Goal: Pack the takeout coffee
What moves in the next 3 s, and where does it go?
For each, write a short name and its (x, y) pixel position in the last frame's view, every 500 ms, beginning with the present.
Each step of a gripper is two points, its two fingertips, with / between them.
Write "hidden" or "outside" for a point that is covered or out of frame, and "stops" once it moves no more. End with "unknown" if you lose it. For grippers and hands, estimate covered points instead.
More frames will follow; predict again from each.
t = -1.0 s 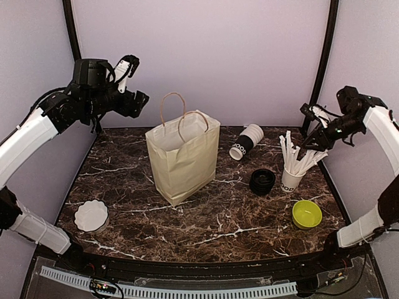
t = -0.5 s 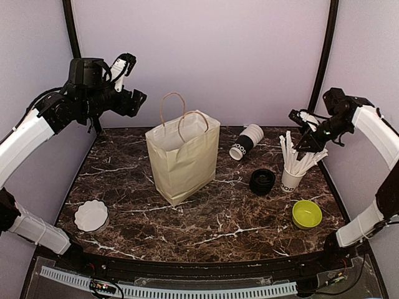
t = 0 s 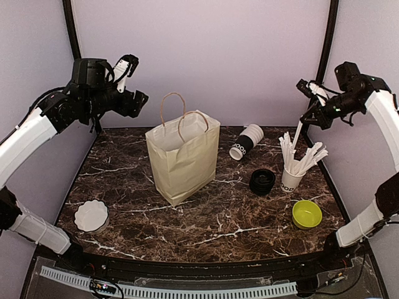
white paper-wrapped straw: (294, 143) (298, 105) (256, 80) (206, 95) (180, 128) hidden hidden
robot's left gripper: (124, 88)/(147, 98) (132, 84)/(153, 94) (127, 84)/(149, 93) (109, 81)/(133, 90) (114, 88)/(137, 98) (118, 93)/(141, 104) (115, 88)/(141, 97)
robot's right gripper: (301, 121)/(301, 121) (317, 81)/(317, 81) (282, 57)/(283, 57) (230, 72)/(230, 72) (194, 110)/(194, 110) (200, 117)/(202, 113) (269, 86)/(284, 79)

